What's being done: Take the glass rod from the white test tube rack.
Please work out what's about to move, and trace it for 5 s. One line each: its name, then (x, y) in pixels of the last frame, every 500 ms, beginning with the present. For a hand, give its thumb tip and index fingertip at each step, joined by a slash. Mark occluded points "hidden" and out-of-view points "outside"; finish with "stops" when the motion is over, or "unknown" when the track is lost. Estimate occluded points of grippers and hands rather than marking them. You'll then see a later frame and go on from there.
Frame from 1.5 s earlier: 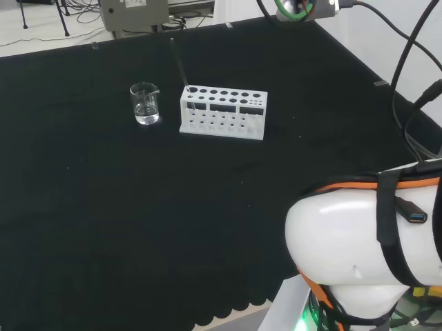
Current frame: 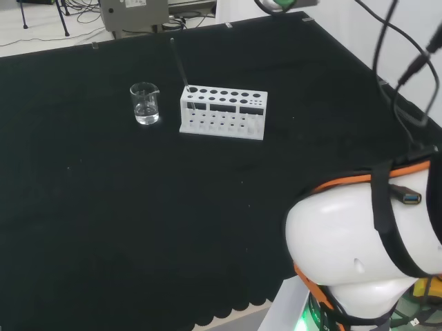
white robot hand: outside outside outside outside (152, 6)/(128, 12) (160, 11)/(137, 17) (171, 19)/(149, 25) (180, 26)/(160, 32) (183, 33)/(164, 40) (186, 41)/(168, 47) (187, 46)/(171, 53)

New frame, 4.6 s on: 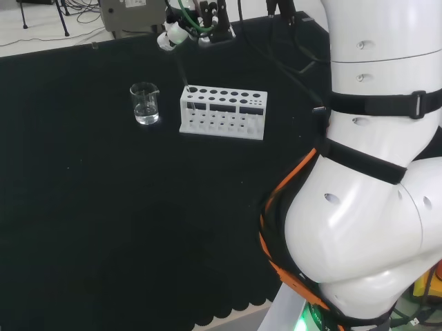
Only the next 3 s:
thin glass rod: (184, 76) (184, 76) (184, 76) (184, 76) (186, 71) (188, 63) (191, 56)
white robot hand: (186, 42)/(169, 49) (187, 47)/(171, 54) (185, 53)/(172, 59) (182, 56)/(174, 61) (183, 51)/(178, 55) (187, 42)/(182, 46) (190, 33)/(186, 37)

